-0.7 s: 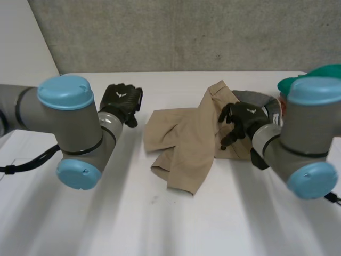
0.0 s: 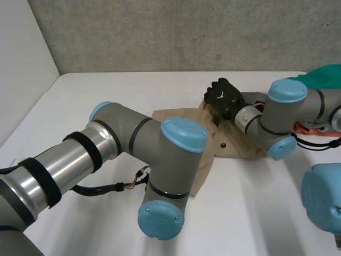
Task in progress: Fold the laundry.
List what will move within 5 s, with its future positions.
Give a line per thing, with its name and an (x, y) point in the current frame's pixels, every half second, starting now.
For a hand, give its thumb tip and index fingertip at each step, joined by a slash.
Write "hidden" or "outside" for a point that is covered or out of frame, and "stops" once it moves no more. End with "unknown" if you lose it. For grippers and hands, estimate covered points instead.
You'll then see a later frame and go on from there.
khaki shorts: (207, 137) (207, 144) (208, 147) (215, 154) (219, 156) (205, 134) (184, 100) (172, 94) (174, 129) (175, 135) (177, 139)
left robot hand: (150, 158)/(154, 144) (138, 132)/(143, 121) (135, 124)/(141, 97) (134, 158)/(143, 124) (137, 171)/(149, 144) (124, 123)/(135, 104) (98, 52)/(106, 42) (90, 52)/(96, 44) (108, 158)/(115, 143) (104, 187)/(117, 162) (101, 202)/(118, 172)
right robot hand: (221, 115)/(207, 101) (248, 152)/(233, 137) (255, 163)/(237, 132) (265, 201)/(239, 159) (260, 227)/(236, 187) (251, 175)/(234, 144) (249, 91)/(239, 70) (244, 76)/(236, 61) (232, 165)/(220, 151) (240, 188)/(224, 164) (245, 203)/(226, 172)

